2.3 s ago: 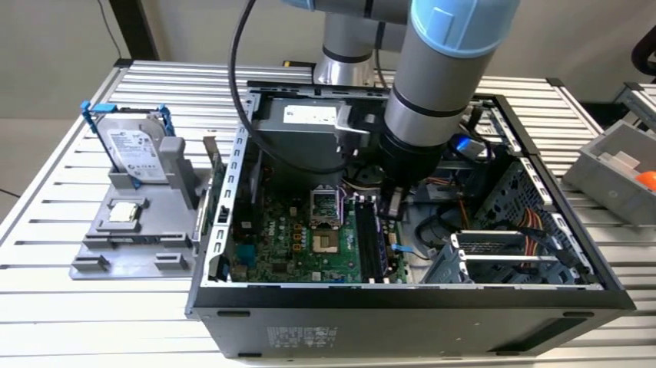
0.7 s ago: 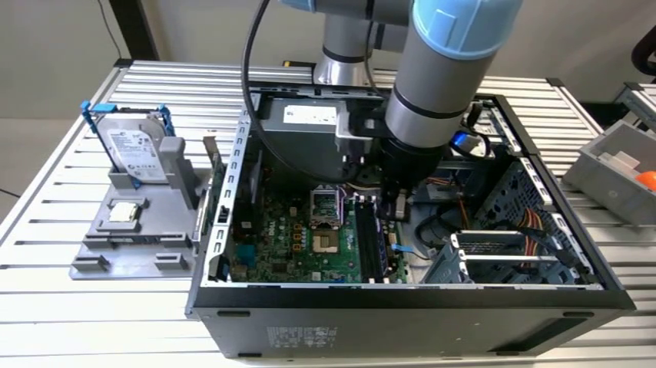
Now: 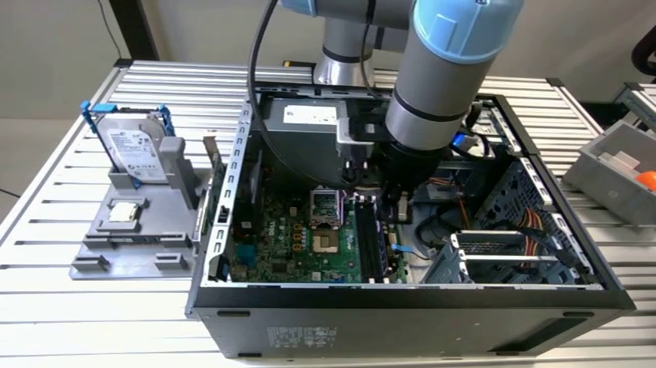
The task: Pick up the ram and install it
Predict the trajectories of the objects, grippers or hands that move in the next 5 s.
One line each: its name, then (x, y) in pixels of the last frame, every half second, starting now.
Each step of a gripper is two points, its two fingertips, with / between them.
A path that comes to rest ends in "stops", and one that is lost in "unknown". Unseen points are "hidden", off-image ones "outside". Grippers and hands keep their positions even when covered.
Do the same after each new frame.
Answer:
gripper: (382, 219)/(382, 219) (382, 221)/(382, 221) (382, 225)/(382, 225) (382, 230)/(382, 230) (382, 232)/(382, 232) (382, 235)/(382, 235) (381, 235)/(381, 235) (384, 227)/(384, 227) (388, 218)/(388, 218) (390, 211)/(390, 211) (392, 203)/(392, 203)

